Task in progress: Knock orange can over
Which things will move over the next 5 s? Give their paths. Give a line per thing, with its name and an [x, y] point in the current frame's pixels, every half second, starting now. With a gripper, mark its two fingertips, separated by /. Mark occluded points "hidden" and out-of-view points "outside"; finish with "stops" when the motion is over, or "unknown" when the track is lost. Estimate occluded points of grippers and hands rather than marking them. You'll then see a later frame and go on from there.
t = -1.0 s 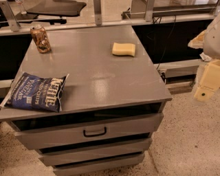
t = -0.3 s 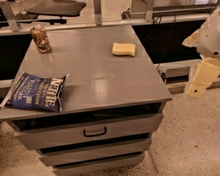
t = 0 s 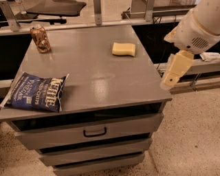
robot gripper: [165, 87]/[165, 39] [137, 78]/[143, 37] [123, 72]/[131, 34] [108, 65]/[117, 30] [85, 55]/[96, 23] [67, 51]/[80, 22] [54, 49]/[68, 23] [41, 48]/[56, 23] [34, 46]/[47, 24] [30, 42]/[37, 31] [29, 39]/[35, 33]

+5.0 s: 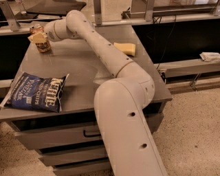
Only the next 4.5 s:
orange can: [40, 39] [47, 36] [59, 36] [71, 40] [80, 48] [79, 50] [79, 53] [78, 56] [77, 57] [77, 57]
robot gripper: [29, 39]/[35, 33] [37, 37]/[42, 31] [50, 39]/[54, 32] [64, 45]/[67, 37] [75, 56]/[77, 46] [75, 59]/[76, 48] [76, 63]/[75, 50] [76, 66]/[74, 51] [78, 69]/[69, 37] [81, 66]/[78, 30]

